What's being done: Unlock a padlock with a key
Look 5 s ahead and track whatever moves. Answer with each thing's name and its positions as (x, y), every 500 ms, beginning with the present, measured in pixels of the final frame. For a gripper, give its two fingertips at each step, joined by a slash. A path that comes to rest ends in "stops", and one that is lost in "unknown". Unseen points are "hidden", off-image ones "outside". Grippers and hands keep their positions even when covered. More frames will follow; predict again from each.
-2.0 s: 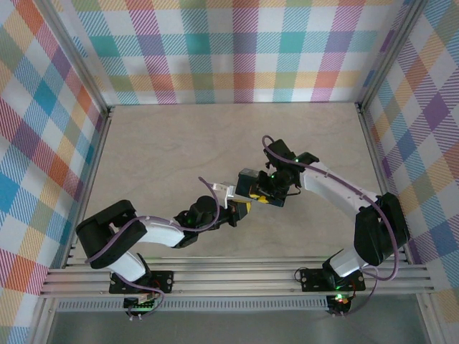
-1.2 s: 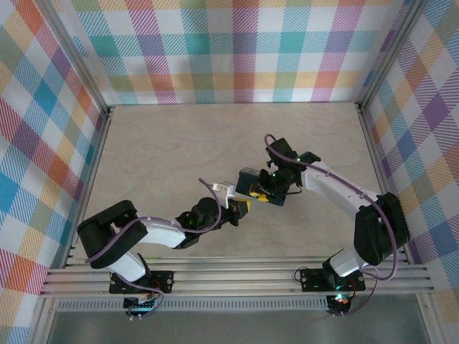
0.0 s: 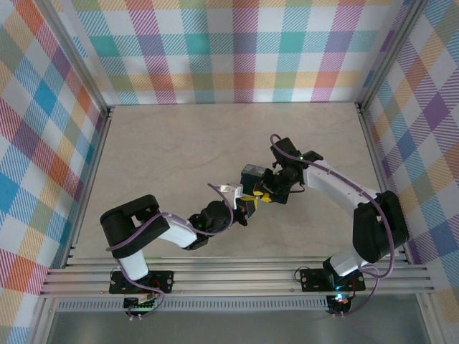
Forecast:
Starry Night tin box: (265, 185) (270, 186) (273, 187) (275, 187) (278, 187) (281, 186) (284, 186) (284, 190) (286, 190) stops
small blue padlock: (259, 196) (263, 199) (267, 199) (271, 199) (272, 200) (274, 199) (275, 199) (275, 201) stops
small metal key: (256, 201) (258, 201) hidden hidden hidden hidden hidden hidden hidden hidden (273, 207)
robot's left gripper: (256, 199)/(256, 199) (260, 198)/(260, 198) (263, 199)/(263, 199) (265, 198)/(265, 198) (269, 200)/(269, 200) (270, 203)/(270, 203) (270, 202)/(270, 202) (270, 203)/(270, 203) (271, 203)/(271, 203) (273, 207)/(273, 207) (267, 200)/(273, 208)
robot's right gripper: (257, 192)/(261, 195) (255, 190)/(265, 197) (258, 191)/(270, 199) (265, 192)/(277, 199) (270, 194)/(276, 198) (271, 196)/(275, 199) (271, 196)/(275, 198) (270, 197)/(277, 200) (272, 198)/(281, 201) (275, 200)/(279, 202) (276, 198)/(279, 199)

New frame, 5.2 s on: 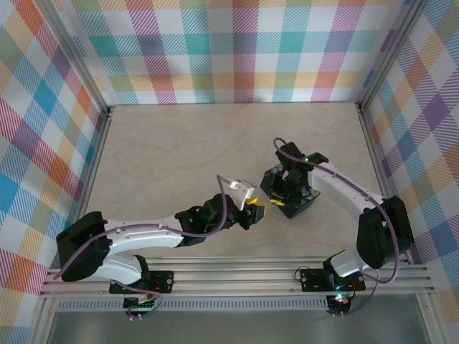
Starry Night tin box: (290, 191) (289, 192) (278, 189) (268, 186) (259, 184) (259, 188) (260, 188) (262, 187) stops
small blue padlock: (276, 204) (273, 208) (267, 210) (261, 212) (256, 213) (257, 213) (256, 212) (255, 210) (255, 209) hidden hidden
small metal key: (273, 207) (270, 213) (265, 215) (259, 216) (255, 218) (255, 218) (254, 217) (251, 216) (250, 216) hidden hidden
robot's left gripper: (256, 197)/(264, 203) (240, 210)/(246, 208) (248, 211)/(249, 207) (225, 194)/(229, 190) (224, 193)/(230, 190) (224, 187)/(232, 185) (227, 189)/(235, 188) (228, 191)/(236, 189) stops
robot's right gripper: (276, 198)/(277, 199) (272, 203)/(273, 204) (266, 199)/(267, 199) (256, 203)/(257, 203) (254, 211)/(255, 211) (255, 212)/(256, 212) (253, 210)/(259, 210) (254, 204)/(264, 205) (254, 201)/(266, 202) (254, 203)/(265, 205) (256, 203)/(261, 204)

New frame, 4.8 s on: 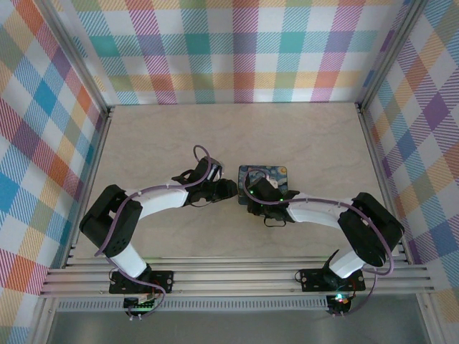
robot's left gripper: (229, 192)/(237, 191) (227, 194)/(234, 192) (219, 204)/(225, 204) (236, 211)/(240, 211) (232, 212)/(236, 212) (236, 211)/(240, 210) (237, 206)/(241, 205) (241, 207)/(243, 207) (242, 207)/(242, 207) (242, 208)/(243, 208) (246, 207)/(246, 207)
robot's right gripper: (253, 202)/(262, 204) (256, 205)/(261, 205) (256, 207)/(261, 208) (248, 206)/(252, 208) (246, 203)/(250, 205) (244, 200)/(248, 203) (243, 200)/(247, 203) (243, 200)/(247, 203) (244, 200)/(248, 203) stops

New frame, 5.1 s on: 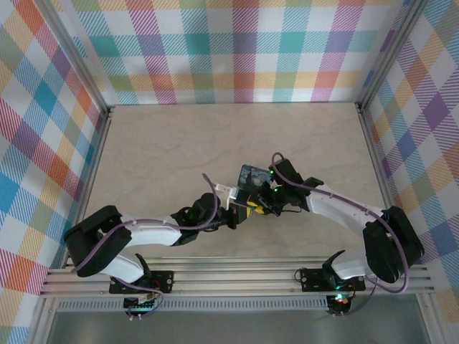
Starry Night tin box: (260, 188) (261, 194) (262, 200) (260, 200) (257, 199) (250, 200) (245, 201) (241, 201) (238, 201) stops
small blue padlock: (253, 209) (254, 213) (255, 218) (250, 219) (245, 219) hidden hidden hidden hidden hidden hidden
robot's left gripper: (250, 209)/(250, 209) (250, 212)/(250, 212) (250, 215)/(250, 215) (246, 215)/(246, 215) (239, 215)/(239, 215) (232, 212)/(232, 212) (217, 209)/(217, 209) (213, 208)/(213, 208) (207, 217)/(207, 217) (215, 218)/(215, 218) (205, 215)/(209, 214)
robot's right gripper: (250, 201)/(254, 204) (250, 204)/(256, 209) (251, 207)/(260, 216) (259, 218)/(268, 226) (260, 220)/(268, 227) (262, 216)/(270, 223) (256, 205)/(264, 211) (253, 188)/(260, 194) (258, 189)/(266, 195) stops

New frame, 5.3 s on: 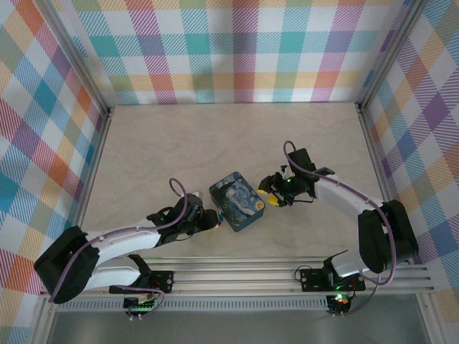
Starry Night tin box: (237, 201) (236, 202) (236, 202) (229, 203) (224, 204) stops
small blue padlock: (220, 216) (219, 217) (218, 217) (210, 217) (204, 217) hidden hidden (172, 181) stops
small metal key: (217, 226) (217, 226) (216, 227) (211, 225) (203, 216) (189, 199) (180, 191) (175, 190) (173, 186) (173, 181) (173, 176)
robot's left gripper: (208, 217)/(216, 216) (217, 217)/(223, 216) (219, 218)/(220, 217) (209, 215)/(210, 215) (201, 209)/(202, 209) (189, 190)/(189, 190) (175, 187)/(175, 187) (167, 181)/(174, 181) (143, 153)/(169, 156) (134, 147)/(163, 152) (143, 181)/(168, 182)
robot's right gripper: (261, 189)/(269, 196) (264, 187)/(272, 194) (264, 186)/(272, 194) (266, 186)/(274, 194) (266, 183)/(274, 190) (266, 176)/(275, 182) (254, 174)/(264, 175) (248, 172)/(259, 171) (282, 145)/(299, 147) (316, 156)/(342, 161) (310, 167)/(335, 167)

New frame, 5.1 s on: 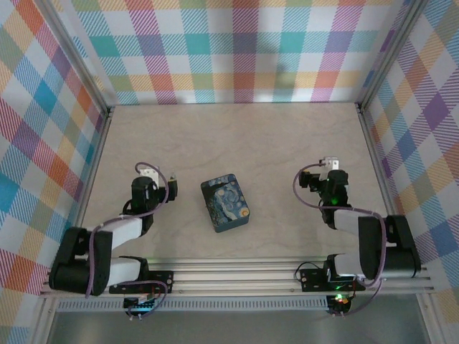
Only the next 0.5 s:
robot's left gripper: (144, 180)/(169, 181) (146, 171)/(171, 170)

